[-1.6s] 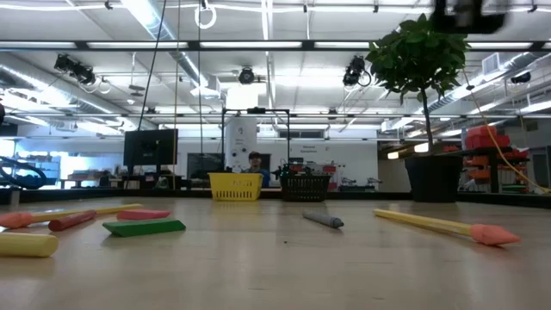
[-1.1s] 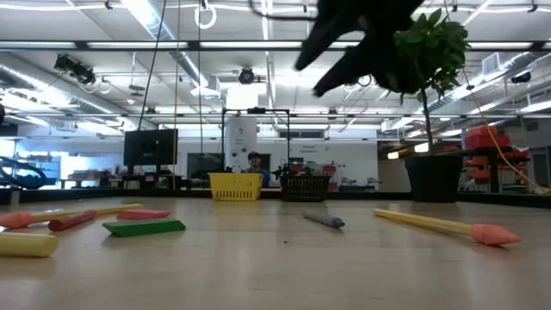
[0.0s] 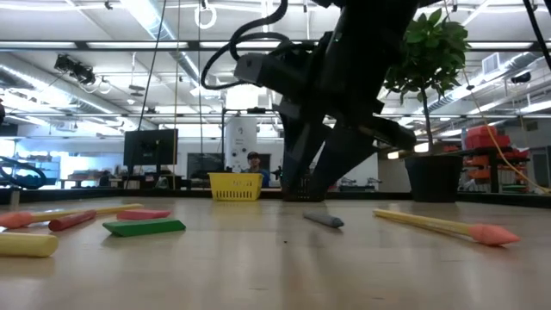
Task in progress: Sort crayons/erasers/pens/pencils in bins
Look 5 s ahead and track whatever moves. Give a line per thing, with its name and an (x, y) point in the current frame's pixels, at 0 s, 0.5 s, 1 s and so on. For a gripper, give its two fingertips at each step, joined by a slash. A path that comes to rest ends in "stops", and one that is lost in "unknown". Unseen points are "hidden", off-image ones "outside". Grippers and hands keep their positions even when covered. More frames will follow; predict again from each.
gray crayon: (323, 220) (323, 220) (323, 220) (323, 220) (323, 220) (323, 220) (324, 220) (324, 220) (309, 219) (301, 217) (302, 171)
robot's right gripper: (288, 192)/(310, 197) (294, 191)/(317, 197) (295, 189)/(316, 192) (301, 209)/(323, 215) (300, 199)/(320, 206) (307, 185)/(330, 193) (317, 210)/(339, 214) (313, 212)/(335, 215) (304, 235)/(323, 236) (311, 235)/(317, 235) (293, 176)/(297, 177)

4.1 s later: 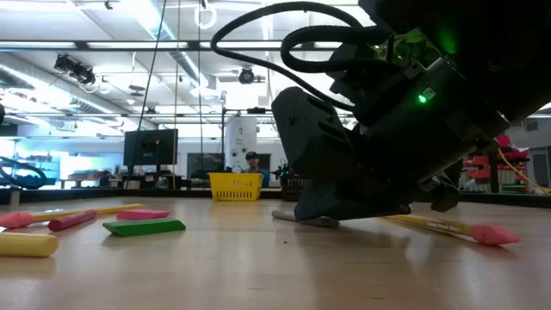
gray crayon: (306, 219) (300, 217) (302, 171) hidden hidden hidden hidden hidden hidden hidden hidden
robot's right gripper: (306, 236)/(323, 237) (310, 230)/(314, 230) (289, 133)/(293, 135) outside outside outside outside outside (394, 68)/(415, 85) (341, 96)/(362, 108) (351, 129)/(370, 137)

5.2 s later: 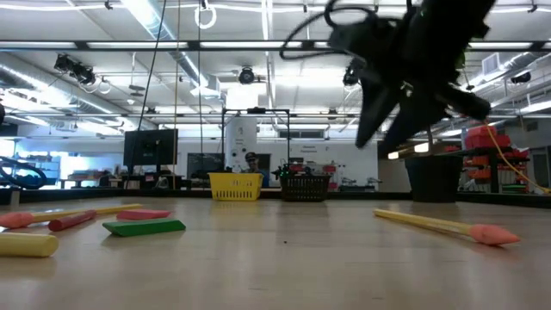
robot's left gripper: outside outside outside (150, 9)/outside (133, 5)/outside outside outside outside outside (71, 59)/(13, 28) (50, 45)/outside
robot's right gripper: (357, 146)/(377, 153) (343, 166)/(364, 177) (274, 95)/(290, 111) (276, 68)/(294, 85) (286, 34)/(303, 50) outside/(330, 10) outside outside outside outside outside

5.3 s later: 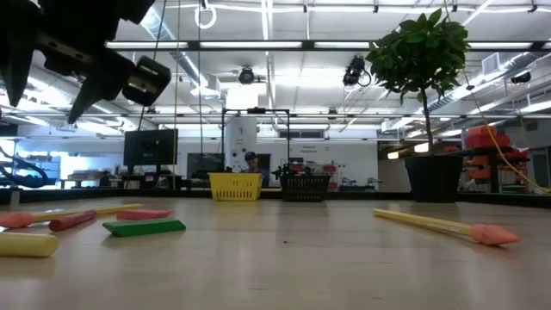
red crayon: (72, 220) (72, 220) (72, 220) (72, 220) (72, 220) (72, 220) (72, 220) (72, 220) (72, 220) (72, 220) (84, 220)
robot's left gripper: (72, 118)/(15, 100) (111, 122)/(67, 103) (102, 127)/(52, 106) (110, 115)/(61, 83) (72, 122)/(15, 96) (95, 175)/(42, 165) (109, 195)/(61, 191) (116, 207)/(68, 207) (111, 220)/(57, 221) (111, 227)/(62, 229) (99, 228)/(85, 229)

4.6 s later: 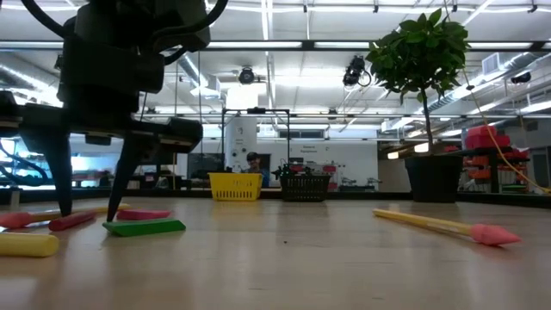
red crayon: (72, 220) (86, 220) (119, 200) (176, 124) (255, 30) hidden hidden hidden hidden hidden hidden
robot's left gripper: (109, 227)/(66, 229) (97, 228)/(88, 229) (121, 205)/(110, 205) (176, 130)/(163, 129) (278, 0)/outside outside outside outside outside outside outside

